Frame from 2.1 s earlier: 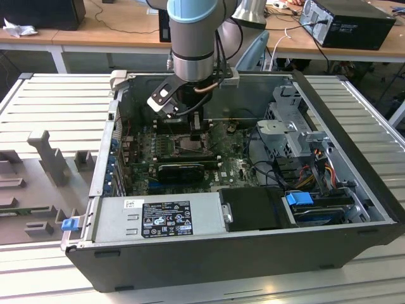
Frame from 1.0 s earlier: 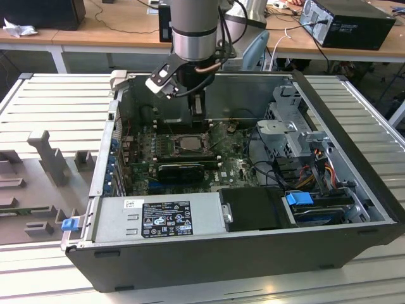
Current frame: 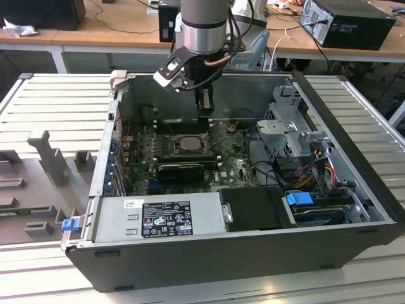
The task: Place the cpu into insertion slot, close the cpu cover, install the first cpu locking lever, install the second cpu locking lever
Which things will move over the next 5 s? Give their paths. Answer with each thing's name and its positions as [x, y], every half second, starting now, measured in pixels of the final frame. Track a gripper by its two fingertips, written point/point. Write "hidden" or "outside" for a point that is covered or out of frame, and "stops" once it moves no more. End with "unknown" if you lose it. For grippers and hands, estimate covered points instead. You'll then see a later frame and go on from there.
gripper: [202, 125]/[202, 125] [211, 125]/[211, 124] [212, 124]/[212, 124] [219, 125]/[219, 124] [227, 127]/[227, 126] [233, 129]/[233, 128] [233, 132]/[233, 132] [229, 132]/[229, 132] [227, 133]/[227, 132] [225, 133]/[225, 132] [222, 133]/[222, 132]

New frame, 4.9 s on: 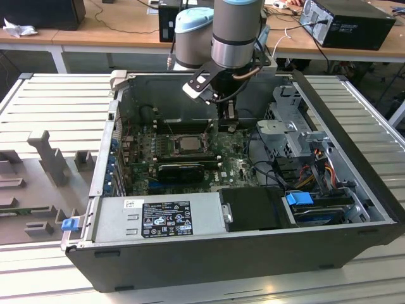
metal CPU socket cover: [209, 134] [209, 134] [208, 134] [208, 134] [206, 134] [205, 134] [199, 138] [191, 143] stops
gripper: [223, 133]/[223, 132] [221, 133]/[221, 133] [219, 133]/[219, 133] [219, 133]/[219, 133] [216, 133]/[216, 133] [215, 133]/[215, 133] [212, 133]/[212, 133] [210, 133]/[210, 133] [207, 135]/[207, 135] [202, 138]/[202, 138] [192, 140]/[192, 139]

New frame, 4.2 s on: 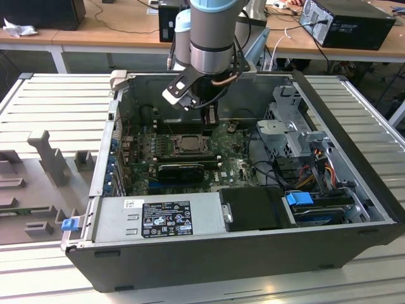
gripper: [206, 137]/[206, 137] [199, 139]/[199, 138] [191, 140]/[191, 139] [189, 140]/[189, 139] [188, 139]/[188, 139] [188, 137]/[188, 137] [188, 135]/[188, 134] [188, 129]/[188, 129] [189, 124]/[189, 124] stops

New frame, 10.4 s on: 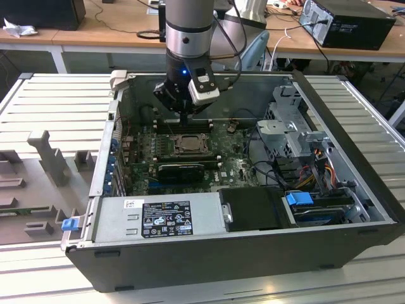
gripper: [183, 127]/[183, 127] [183, 127]/[183, 127] [182, 127]/[182, 127] [176, 127]/[176, 127] [176, 126]/[176, 126] [173, 125]/[173, 125] [165, 125]/[165, 125] [157, 124]/[157, 124] [157, 121]/[157, 121] [161, 121]/[160, 121] [166, 121]/[166, 121]

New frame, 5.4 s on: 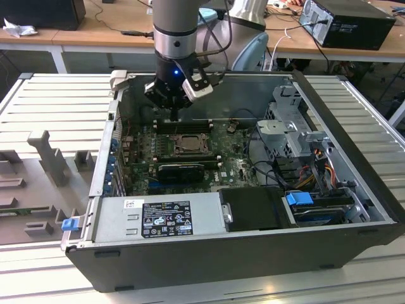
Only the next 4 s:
metal CPU locking lever: [177, 125] [183, 128] [186, 130] [186, 130] [186, 130] [187, 130] [188, 131] stops
gripper: [173, 121]/[173, 121] [188, 122]/[187, 122] [189, 127]/[189, 127] [191, 127]/[191, 127] [191, 127]/[191, 127] [192, 127]/[192, 127] [194, 129]/[193, 129] stops

